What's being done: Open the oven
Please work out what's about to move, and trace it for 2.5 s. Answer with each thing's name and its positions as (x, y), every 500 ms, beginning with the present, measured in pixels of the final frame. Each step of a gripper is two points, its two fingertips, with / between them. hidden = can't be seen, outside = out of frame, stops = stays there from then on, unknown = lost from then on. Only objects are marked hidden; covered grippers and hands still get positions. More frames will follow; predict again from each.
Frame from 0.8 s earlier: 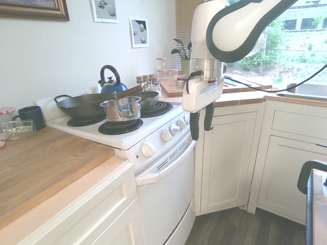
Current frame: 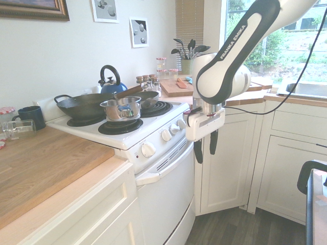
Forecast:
white oven door: (168, 190) (168, 190) (168, 190) (168, 190) (172, 194) (178, 200)
robot gripper: (200, 163)/(213, 154) (182, 158)/(191, 149) (178, 164)/(181, 154) (180, 166)/(177, 156) (198, 176)/(191, 165) (220, 188)/(210, 176)

